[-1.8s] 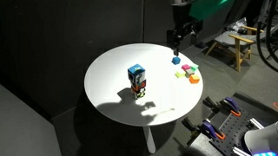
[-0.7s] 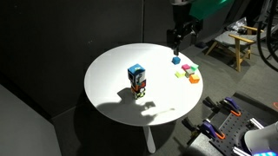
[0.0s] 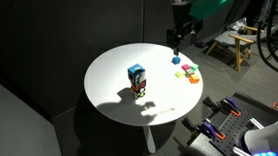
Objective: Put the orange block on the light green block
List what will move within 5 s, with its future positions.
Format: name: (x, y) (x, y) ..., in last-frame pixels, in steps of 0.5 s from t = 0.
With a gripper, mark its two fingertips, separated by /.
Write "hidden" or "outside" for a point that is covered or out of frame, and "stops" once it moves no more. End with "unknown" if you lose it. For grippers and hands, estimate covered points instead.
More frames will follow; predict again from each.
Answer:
gripper: (194, 44)/(178, 54) (194, 44)/(178, 54) (194, 44)/(178, 54) (194, 44)/(178, 54) (194, 44)/(178, 54) (193, 45)/(177, 54) (187, 46)/(172, 54) (186, 47)/(173, 53) (189, 50)/(177, 55) (190, 55)/(179, 59) (190, 55)/(179, 59)

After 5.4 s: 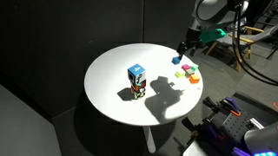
gripper: (191, 56)/(180, 60) (193, 57)/(182, 60) (190, 61)/(179, 63) (193, 65)/(182, 67) (198, 68)/(187, 70) (199, 71)/(189, 73) (200, 74)/(189, 75) (201, 75)/(190, 76) (200, 76)/(190, 77) (199, 77)/(189, 78) (196, 78)/(191, 78)

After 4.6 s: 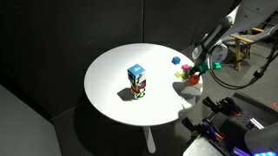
orange block: (194, 79) (193, 79) (190, 77) (187, 75) (184, 70) (184, 67) (183, 66) (184, 67) stops
gripper: (198, 77)/(190, 78) (196, 78)/(190, 78) (193, 76)/(187, 78) (190, 74)/(185, 75) (186, 68)/(181, 69) (185, 64)/(179, 65) (186, 63)/(181, 65) (186, 65)/(181, 67) (186, 66)/(181, 68) stops

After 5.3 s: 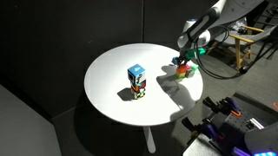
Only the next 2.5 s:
gripper: (184, 66)/(178, 68) (187, 65)/(178, 69) (189, 62)/(180, 65) (193, 60)/(184, 64) (199, 59)/(190, 64) (203, 58)/(193, 62)

